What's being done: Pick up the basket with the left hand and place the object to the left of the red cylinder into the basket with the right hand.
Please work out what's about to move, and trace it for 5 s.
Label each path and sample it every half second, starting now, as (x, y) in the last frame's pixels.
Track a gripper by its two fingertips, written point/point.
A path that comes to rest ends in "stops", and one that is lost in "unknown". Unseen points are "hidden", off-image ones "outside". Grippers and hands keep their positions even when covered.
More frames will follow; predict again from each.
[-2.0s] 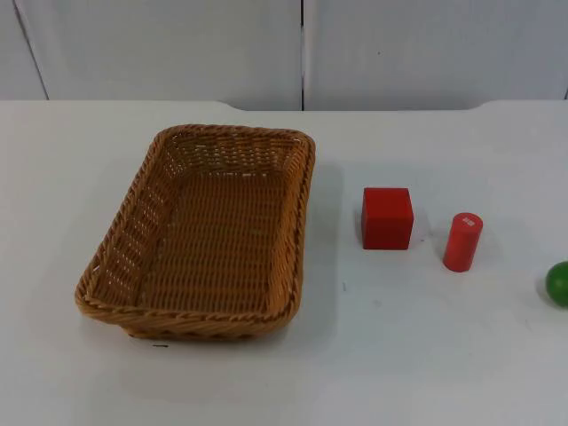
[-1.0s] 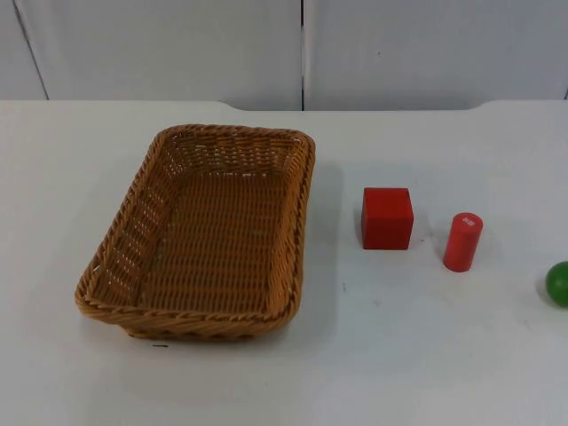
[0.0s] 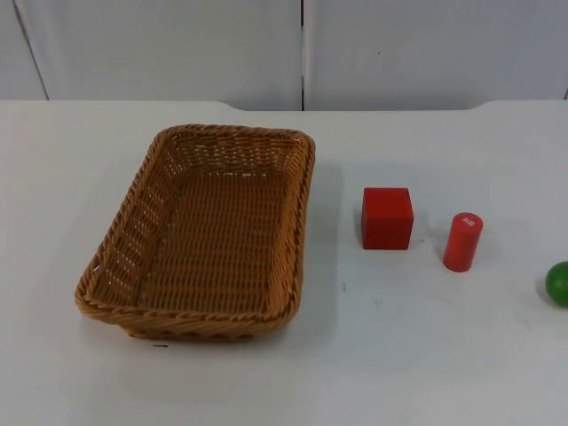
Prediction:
robot's left gripper: outside outside outside outside outside outside outside/(21, 76) (17, 168)/(102, 151) (66, 154)/(139, 136) (82, 167)/(148, 156) (88, 211)/(151, 202)

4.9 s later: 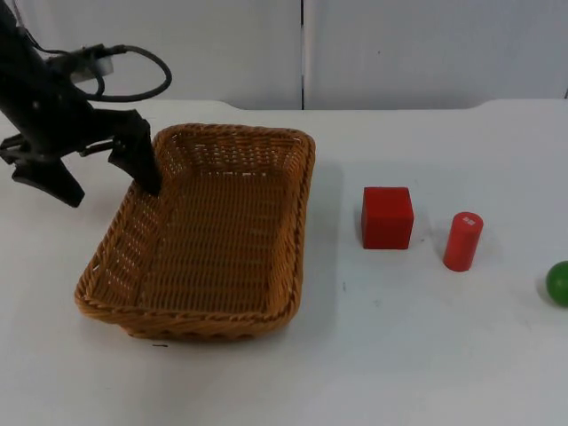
brown wicker basket: (204, 233) (204, 233) (202, 234) (200, 234) (190, 237) (182, 188) (161, 191) (132, 190) (105, 190) (100, 194) (99, 197)
robot's left gripper: (86, 203)/(150, 194) (99, 230)/(161, 222) (108, 233)/(170, 226) (126, 235)/(154, 231) (141, 236)/(149, 234) (131, 181)/(139, 178) (95, 180)/(106, 176) (45, 172)/(58, 167) (8, 165)/(21, 161) (7, 171)/(20, 167) (6, 172)/(19, 168)

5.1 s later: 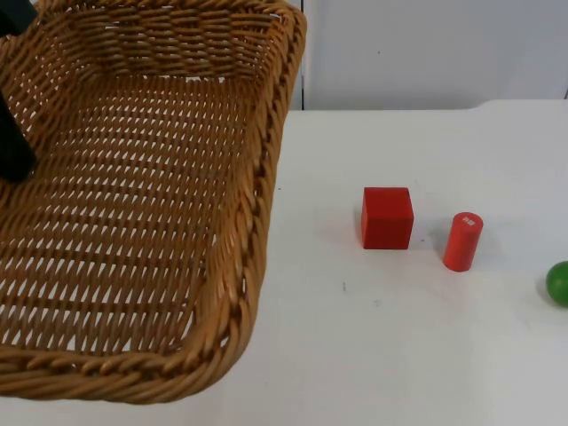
robot's right gripper: outside outside outside outside outside (503, 29)/(552, 1) (408, 146)/(440, 95) (387, 172)/(406, 120) (365, 216)/(374, 160) (364, 248)/(370, 192) (365, 262)/(370, 206)

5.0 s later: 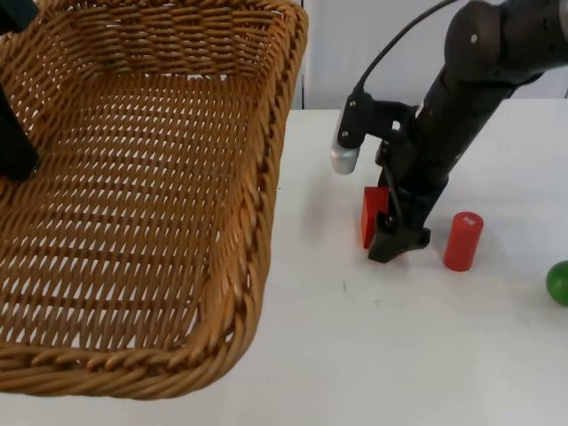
red cube: (387, 218) (387, 218) (391, 206) (399, 177) (407, 125) (411, 11) (386, 0) (246, 0) (177, 0) (164, 53) (149, 105)
robot's right gripper: (365, 262)/(370, 206) (363, 255)/(368, 204) (366, 247)/(368, 212) (369, 236)/(370, 205) (389, 148)/(394, 117) outside outside outside outside (105, 89)/(141, 48) (91, 158)/(124, 117)

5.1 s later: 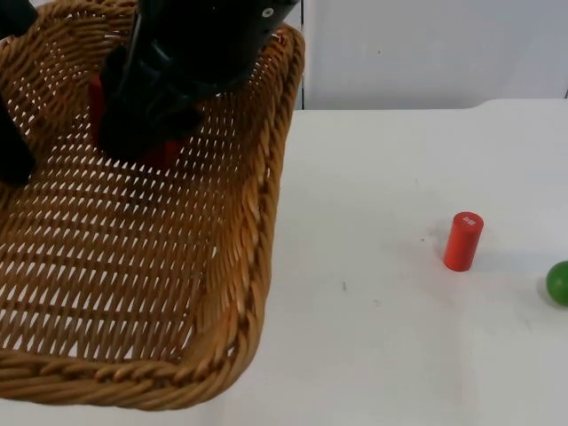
brown wicker basket: (98, 202) (101, 198) (101, 198) (101, 198) (105, 206) (109, 214) (130, 213) (156, 246) (162, 225) (175, 218) (181, 231)
red cube: (146, 114) (140, 105) (140, 105) (140, 105) (145, 115) (149, 125) (166, 137) (193, 182) (196, 170) (205, 170) (209, 186)
robot's left gripper: (6, 174)/(19, 169) (8, 173)/(21, 168) (8, 173)/(21, 168) (8, 173)/(21, 168) (8, 173)/(21, 168) (13, 182)/(26, 178) (61, 201)/(73, 198) (99, 237)/(108, 234) (111, 218)/(120, 216) (130, 211)/(138, 209) (136, 235)/(143, 233)
robot's right gripper: (89, 160)/(123, 118) (65, 157)/(131, 80) (46, 58)/outside outside outside (102, 0)/outside (104, 11)/outside (104, 11)/outside (104, 12)/outside (101, 16)/outside (106, 26)/outside

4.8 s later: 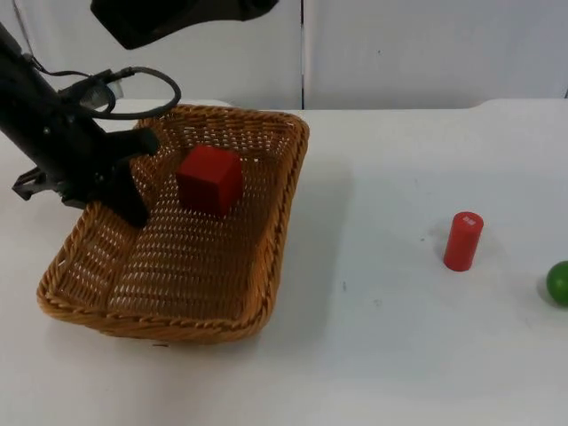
brown wicker basket: (180, 226) (181, 239) (183, 234) (185, 233) stops
red cube: (209, 180) (209, 195) (211, 191) (213, 189) (216, 190) stops
robot's left gripper: (134, 224)/(142, 222) (135, 235)/(143, 233) (138, 228)/(146, 226) (139, 225)/(147, 223) (125, 224)/(169, 212) (110, 164)/(164, 150) (57, 136)/(120, 127) (1, 155)/(74, 148) outside/(15, 129) outside outside
robot's right gripper: (103, 20)/outside (107, 28)/outside (109, 31)/outside (114, 41)/outside (114, 41)/outside (111, 36)/outside (97, 5)/outside outside (260, 40)/outside (302, 33)/outside (382, 155)/(458, 74)

